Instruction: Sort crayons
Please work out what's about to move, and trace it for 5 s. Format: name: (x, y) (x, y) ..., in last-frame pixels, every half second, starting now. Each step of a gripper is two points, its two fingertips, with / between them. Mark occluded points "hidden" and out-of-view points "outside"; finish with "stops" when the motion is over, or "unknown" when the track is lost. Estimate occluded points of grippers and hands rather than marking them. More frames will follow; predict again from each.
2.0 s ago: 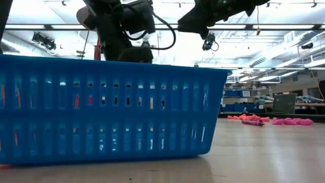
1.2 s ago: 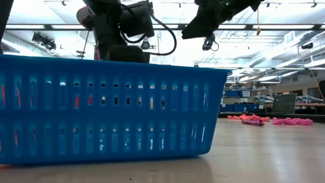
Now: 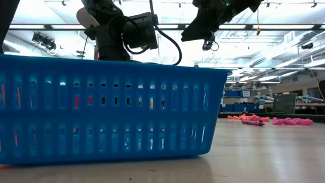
robot's left gripper: (122, 124)/(124, 124) (120, 125)/(123, 123) (121, 122)/(126, 120) (127, 115)/(134, 112) (123, 118)/(131, 117) (118, 121)/(125, 121) (123, 118)/(131, 116) (120, 124)/(127, 124) (118, 125)/(124, 125) (121, 125)/(121, 125) (131, 114)/(132, 114)
robot's right gripper: (182, 37)/(182, 41) (180, 35)/(180, 39) (180, 34)/(180, 39) (179, 32)/(179, 36) (176, 28)/(176, 32) stops

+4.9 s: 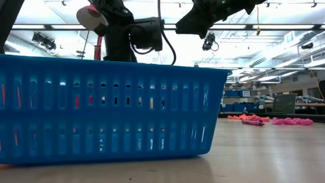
robot's left gripper: (128, 117)/(129, 117) (137, 94)/(138, 94) (109, 78)/(110, 78) (95, 82)/(95, 82) (86, 97)/(88, 97) (80, 108)/(82, 108) (82, 108)/(86, 109) (97, 88)/(103, 86) (143, 65)/(150, 57) (134, 92)/(144, 85) (127, 116)/(137, 114)
robot's right gripper: (176, 26)/(176, 32) (177, 27)/(177, 32) (177, 27)/(177, 33) (177, 27)/(177, 33) (177, 27)/(177, 33) (177, 28)/(178, 33) (177, 28)/(178, 33) (179, 30)/(179, 35) (185, 39)/(186, 44) (190, 52)/(190, 55) (188, 48)/(188, 52)

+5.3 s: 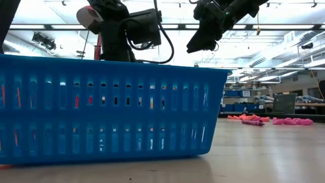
robot's left gripper: (125, 117)/(134, 116) (123, 123)/(132, 122) (119, 126)/(125, 127) (120, 126)/(121, 126) (123, 114)/(124, 114) (120, 83)/(121, 82) (88, 81)/(89, 81) (78, 101)/(80, 101) (76, 104)/(81, 104) (91, 93)/(98, 92) (140, 81)/(146, 77)
robot's right gripper: (187, 47)/(187, 51) (184, 44)/(185, 48) (183, 43)/(184, 47) (183, 42)/(183, 47) (183, 43)/(184, 47) (183, 42)/(184, 47) (182, 41)/(183, 46) stops

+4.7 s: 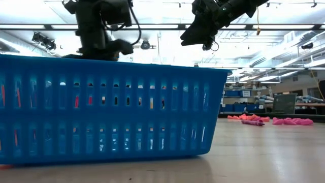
robot's left gripper: (100, 89)/(107, 88) (154, 88)/(160, 84) (167, 108)/(172, 106) (173, 113)/(178, 111) (177, 115)/(181, 115) (172, 121)/(177, 121) (162, 125)/(163, 126) (162, 124)/(163, 124) (156, 108)/(157, 108) (130, 85)/(131, 85) (91, 80)/(92, 80)
robot's right gripper: (181, 39)/(181, 44) (184, 43)/(184, 47) (193, 54)/(194, 58) (198, 52)/(199, 56) (198, 50)/(199, 54) (197, 49)/(197, 53) (194, 46)/(195, 51) (194, 46)/(195, 51) (195, 48)/(195, 52) (196, 52)/(197, 55) (196, 52)/(196, 55)

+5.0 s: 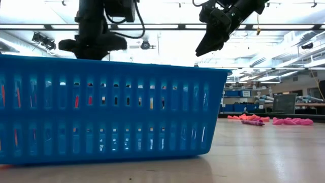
purple crayon: (252, 123) (252, 123) (252, 123) (252, 123) (252, 123) (252, 123) (252, 123) (252, 123) (252, 123) (254, 123) (237, 119)
robot's left gripper: (91, 80)/(92, 80) (80, 104)/(82, 104) (73, 110)/(76, 111) (97, 93)/(103, 93) (143, 86)/(147, 83) (163, 99)/(165, 98) (146, 103)/(147, 102) (133, 88)/(135, 86) (123, 73)/(124, 71) (120, 68)/(121, 67) (127, 72)/(125, 70)
robot's right gripper: (196, 52)/(196, 55) (194, 50)/(194, 53) (193, 49)/(193, 52) (193, 48)/(193, 52) (194, 49)/(195, 53) (203, 65)/(204, 69) (236, 101)/(241, 104) (247, 115)/(253, 116) (242, 122)/(250, 122) (241, 125)/(245, 125) (227, 122)/(228, 122)

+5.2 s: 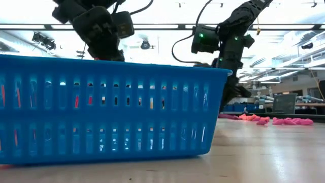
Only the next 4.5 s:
purple crayon: (225, 116) hidden (156, 31) (155, 28) (154, 28) hidden (153, 27) (120, 27) (73, 25) (23, 15)
robot's left gripper: (130, 78)/(128, 74) (147, 67)/(149, 59) (157, 54)/(158, 45) (164, 39)/(166, 30) (166, 36)/(167, 29) (166, 35)/(166, 33) (165, 34)/(165, 32) (129, 43)/(130, 40) (75, 30)/(78, 27) outside/(2, 9)
robot's right gripper: (212, 114)/(213, 114) (161, 58)/(162, 60) (153, 27)/(153, 28) (151, 18)/(151, 20) (151, 17)/(151, 19) (151, 18)/(151, 22) (158, 11)/(159, 21) (175, 34)/(178, 42) (176, 35)/(177, 43) (178, 27)/(177, 36)

